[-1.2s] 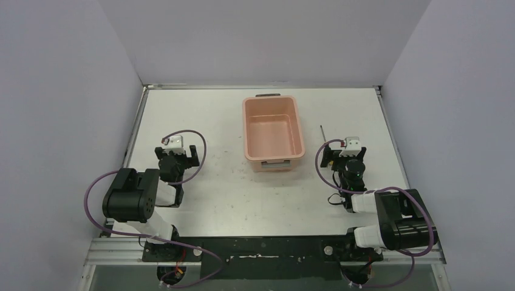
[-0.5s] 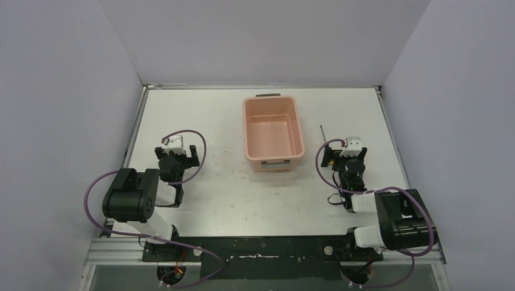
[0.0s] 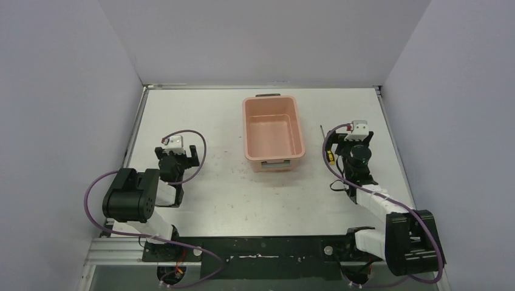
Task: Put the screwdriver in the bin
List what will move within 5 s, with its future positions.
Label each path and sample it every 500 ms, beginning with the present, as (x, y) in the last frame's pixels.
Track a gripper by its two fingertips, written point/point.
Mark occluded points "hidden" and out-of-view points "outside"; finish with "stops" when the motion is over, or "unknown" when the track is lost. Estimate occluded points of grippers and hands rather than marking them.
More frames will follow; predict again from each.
black and yellow screwdriver: (327, 145) (327, 145) (327, 145) (327, 145) (327, 145) (327, 145) (326, 145) (326, 145) (329, 135) (314, 128) (297, 124)
right gripper: (332, 133)/(371, 133) (331, 127)/(372, 127) (332, 124)/(373, 124) (331, 123)/(370, 124) (323, 132)/(359, 133) (319, 144)/(349, 144) (320, 150)/(341, 150) (324, 151)/(332, 151) (327, 140)/(334, 140) (312, 134)/(319, 134) (294, 130)/(301, 130)

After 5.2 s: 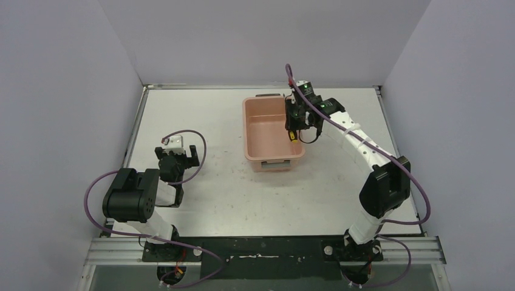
black and yellow screwdriver: (291, 122) (277, 125) (275, 137) hidden hidden (277, 141) stops
right gripper: (288, 129)/(295, 129) (274, 133)/(282, 133) (273, 144)/(280, 144) (271, 148)/(282, 148) (267, 150)/(287, 149) (264, 145)/(294, 143) (267, 133)/(299, 132) (272, 128)/(306, 126) (308, 122)/(344, 121) (329, 120)/(366, 120) (332, 121)/(369, 121)

